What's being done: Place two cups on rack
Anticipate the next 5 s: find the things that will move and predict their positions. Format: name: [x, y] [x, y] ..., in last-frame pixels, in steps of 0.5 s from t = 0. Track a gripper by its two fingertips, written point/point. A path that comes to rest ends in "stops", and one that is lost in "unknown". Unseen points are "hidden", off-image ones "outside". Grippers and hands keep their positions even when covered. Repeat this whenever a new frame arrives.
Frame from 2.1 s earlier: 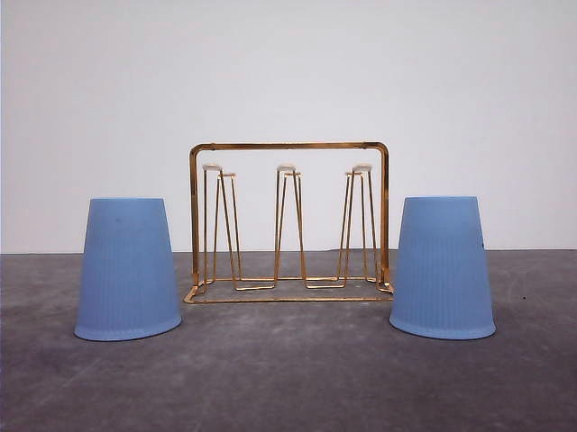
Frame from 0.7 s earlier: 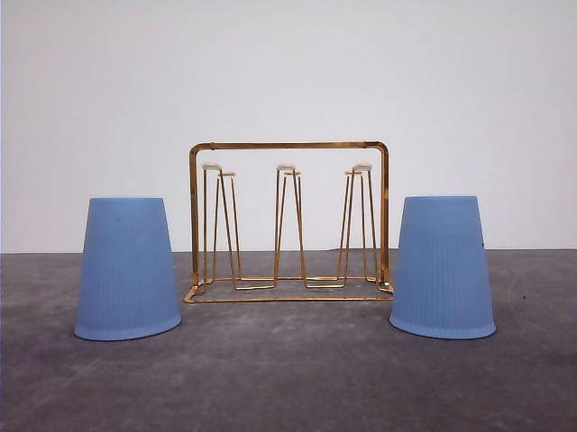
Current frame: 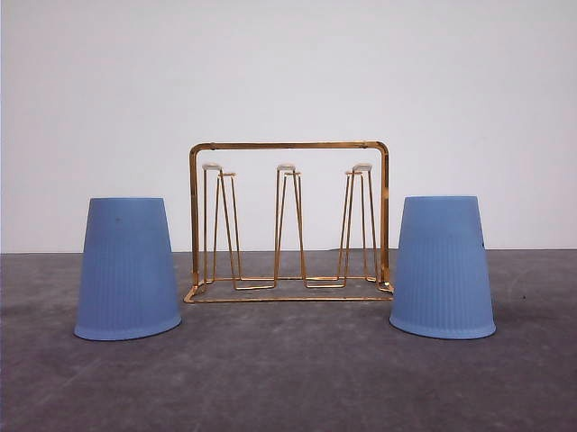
blue ribbed cup: [128, 269] [128, 269] [128, 269] [128, 269] [131, 260] [154, 186] [187, 81] [199, 151] [210, 212] stops
blue ribbed cup: [442, 268] [442, 268] [442, 268] [442, 268] [442, 268] [442, 268] [442, 268] [442, 268] [442, 268] [437, 218] [432, 155]
robot's left gripper: outside outside/[32, 137] [48, 138]/[95, 116] [106, 211]/[166, 186] [137, 262]/[168, 252] [169, 165]/[198, 153] [186, 87]/[221, 74] [200, 191]/[245, 181] [192, 132]/[237, 118] [106, 64]/[157, 49] [23, 191]/[87, 181]
robot's right gripper: [572, 88]/[573, 88] [530, 139]/outside [524, 138]/outside [523, 138]/outside [523, 138]/outside [523, 137]/outside [523, 137]/outside [523, 138]/outside [473, 115]/[528, 140] [404, 191]/[457, 206] [405, 245]/[429, 252]

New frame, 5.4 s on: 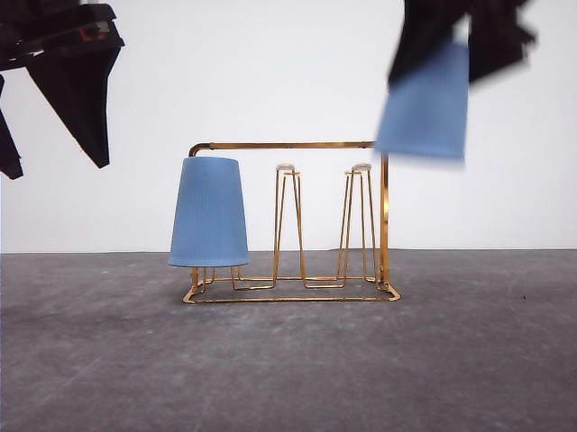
blue ribbed cup: [427, 101] [406, 141] [385, 181] [369, 213] stops
robot's left gripper: [40, 187]/[103, 176] [51, 185]/[113, 171] [54, 183]/[115, 170] [57, 182]/[118, 168] [36, 177]/[97, 166] outside/[49, 155] [18, 161]/[19, 161] [22, 159]/[23, 159] outside outside outside
robot's right gripper: [393, 149]/[415, 158] [354, 54]/[374, 66] [336, 185]/[357, 190] [320, 198]/[363, 207] [356, 91]/[403, 105] [506, 95]/[572, 100] [571, 103]/[572, 103] stops

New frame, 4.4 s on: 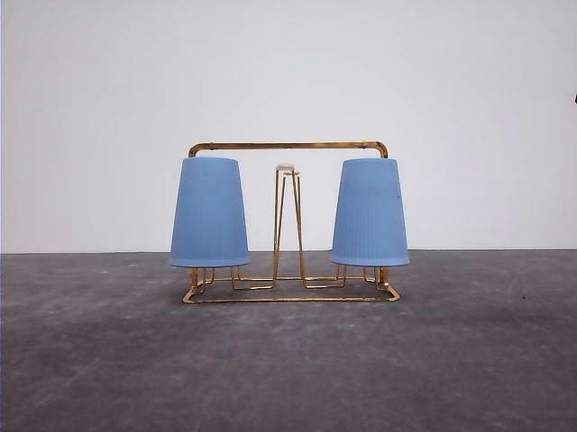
robot's right gripper: [570, 102]/[571, 102] [570, 102]/[571, 102] [567, 99]/[568, 99] [562, 73]/[563, 73] outside outside stops

